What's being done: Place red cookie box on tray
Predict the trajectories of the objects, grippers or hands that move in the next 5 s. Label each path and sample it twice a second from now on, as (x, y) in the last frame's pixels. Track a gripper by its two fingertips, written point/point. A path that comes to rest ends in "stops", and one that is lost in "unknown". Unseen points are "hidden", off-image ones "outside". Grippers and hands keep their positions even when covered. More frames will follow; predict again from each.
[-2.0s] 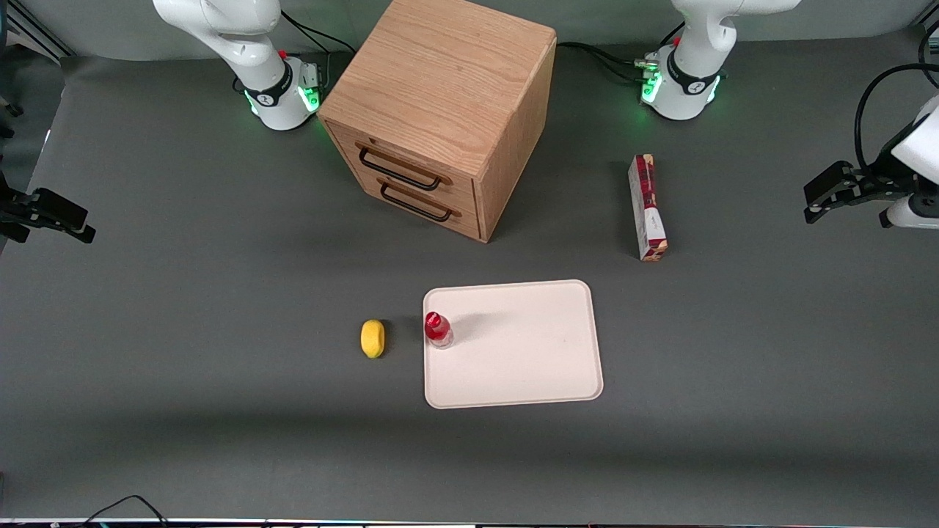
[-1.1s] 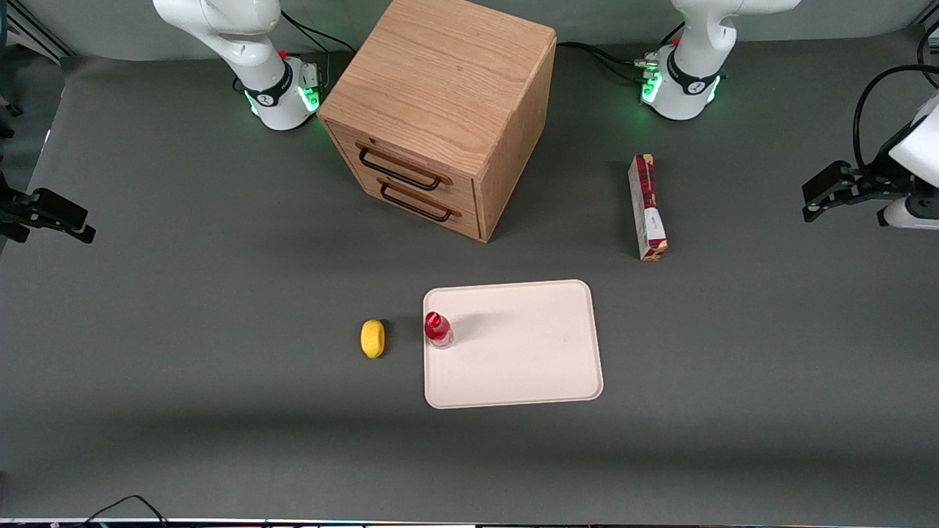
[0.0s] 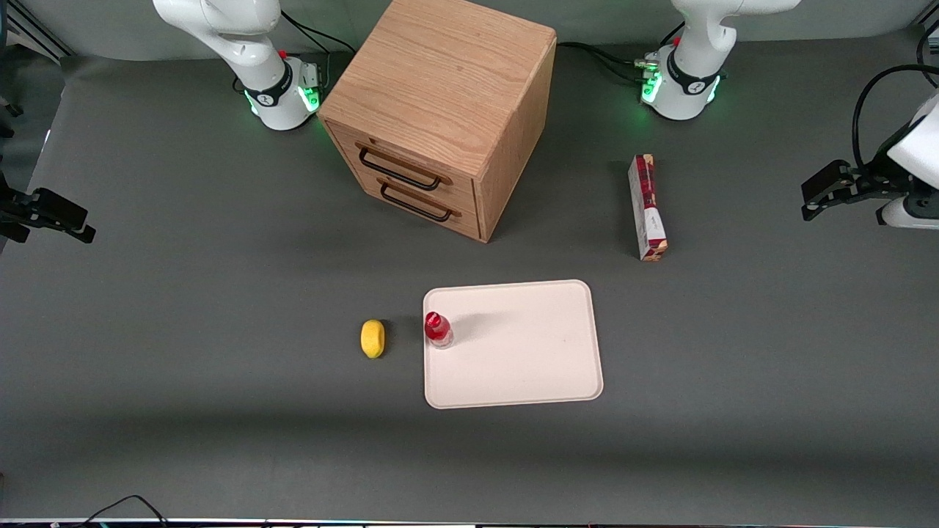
red cookie box: (647, 207) (647, 207) (647, 207) (647, 207) (647, 207) (647, 207) (647, 207) (647, 207) (645, 207) (648, 208) (675, 213)
gripper: (808, 215)/(876, 218) (782, 207)/(847, 210) (709, 209)/(762, 213) (671, 204)/(714, 208) (652, 195)/(692, 198) (629, 190)/(666, 192) (617, 192)/(654, 195) (619, 192)/(654, 195) (631, 194)/(639, 195) (632, 198)/(637, 198) (665, 203)/(671, 204)

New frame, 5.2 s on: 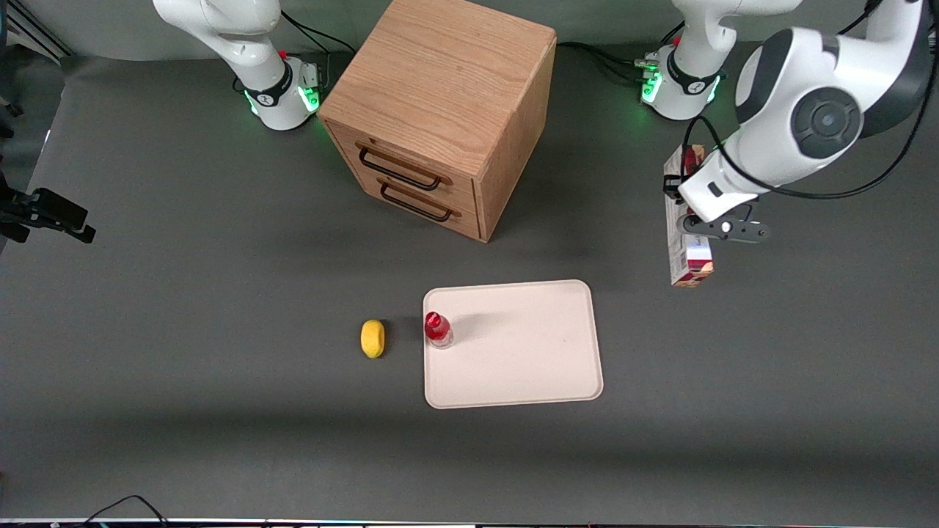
red cookie box: (688, 216) (680, 227) (619, 276) (590, 303) (573, 320) (565, 327) stops
gripper: (678, 200)/(685, 200) (672, 208)/(679, 209) (598, 260)/(604, 261) (574, 299)/(580, 299) (558, 312)/(564, 312) (558, 315)/(564, 315) (546, 317)/(578, 316) (543, 321)/(582, 320) (581, 289)/(629, 291) (733, 208)/(799, 210) (776, 198)/(840, 196)

